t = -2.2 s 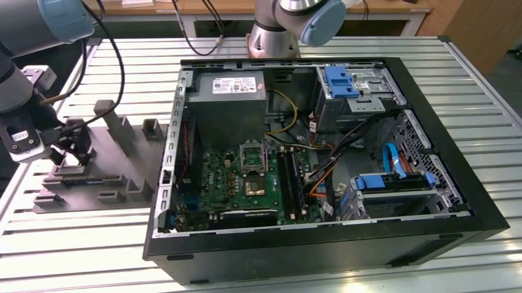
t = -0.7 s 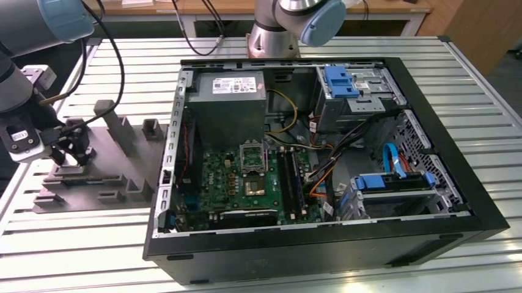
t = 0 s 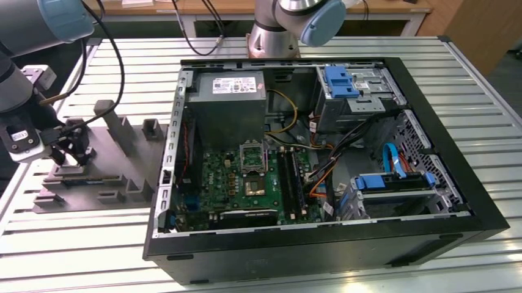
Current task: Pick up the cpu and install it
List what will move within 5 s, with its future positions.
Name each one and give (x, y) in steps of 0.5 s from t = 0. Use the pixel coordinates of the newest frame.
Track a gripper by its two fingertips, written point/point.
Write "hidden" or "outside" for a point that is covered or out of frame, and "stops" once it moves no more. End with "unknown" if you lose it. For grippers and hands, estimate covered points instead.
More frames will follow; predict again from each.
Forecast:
silver square CPU chip: (73, 161) (71, 160) (69, 159) (67, 157) (66, 156) (65, 155) (64, 154) stops
gripper: (85, 166)/(67, 166) (84, 165)/(66, 166) (83, 164)/(65, 164) (81, 162)/(63, 162) (79, 160)/(60, 160) (79, 159)/(60, 159) stops

